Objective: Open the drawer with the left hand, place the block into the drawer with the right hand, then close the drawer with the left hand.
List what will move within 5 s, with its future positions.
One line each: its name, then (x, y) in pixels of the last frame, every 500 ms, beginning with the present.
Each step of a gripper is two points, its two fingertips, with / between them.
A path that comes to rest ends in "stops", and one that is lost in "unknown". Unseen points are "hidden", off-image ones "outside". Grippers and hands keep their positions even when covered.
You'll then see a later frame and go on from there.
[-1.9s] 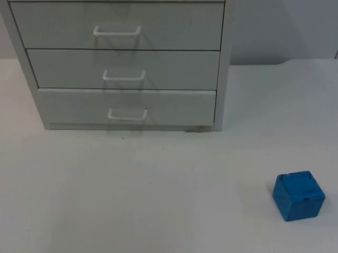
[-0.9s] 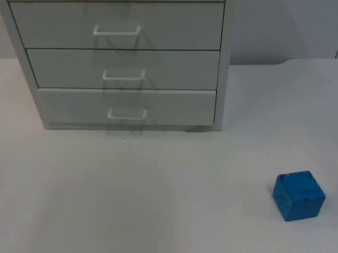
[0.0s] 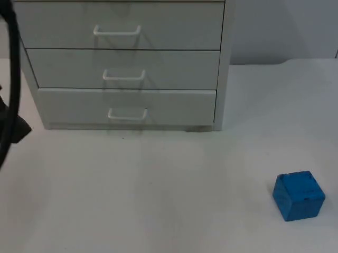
gray drawer with white handle: (127, 108) (127, 108) (127, 108) (127, 108) (127, 108) (127, 109) (125, 114) (119, 145) (120, 144) stops
robot's left gripper: outside/(13, 129) (80, 91)/(78, 132) (110, 124)/(102, 154) (115, 129)/(115, 137) (129, 113)/(128, 129) (130, 122)/(129, 135) (126, 142)/(126, 144) (116, 209)/(115, 212) (125, 189)/(119, 228) (140, 145)/(153, 186) (75, 101)/(110, 132)

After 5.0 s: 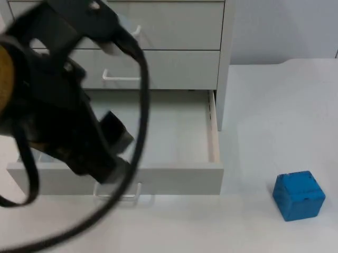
blue block: (298, 196) (298, 196) (298, 196) (298, 196) (298, 196) (298, 196) (299, 196) (299, 156) (270, 109) (228, 110) (192, 134)
robot's left gripper: (75, 101)/(110, 132) outside outside outside outside outside outside outside outside stops
robot's right gripper: outside outside outside outside outside (315, 169)/outside (284, 198)/(332, 183) (293, 179)/(321, 171) (278, 111)/(309, 101) (188, 105)/(215, 94) (157, 144)/(181, 134)

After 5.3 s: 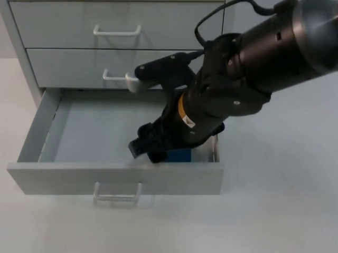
robot's left gripper: outside outside outside outside outside outside outside outside outside (68, 130)/(68, 130) (92, 176)/(92, 176)
robot's right gripper: (154, 151)/(186, 136) (161, 90)/(201, 81) (208, 150)/(248, 133) (311, 149)/outside outside outside outside stops

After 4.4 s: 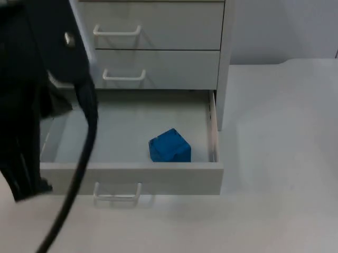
gray drawer with white handle: (122, 142) (122, 142) (122, 142) (122, 142) (121, 134) (125, 120) (128, 106) stops
blue block: (170, 149) (170, 149) (170, 149) (170, 149) (168, 135) hidden hidden hidden hidden hidden hidden
robot's left gripper: (59, 108)/(59, 108) (92, 174)/(92, 174) (101, 184)/(101, 184) (106, 185)/(106, 185) (111, 168)/(111, 168) (122, 123)/(122, 123) (128, 110)/(128, 110) (130, 130)/(130, 130) (132, 133)/(132, 133) (102, 100)/(102, 100) outside

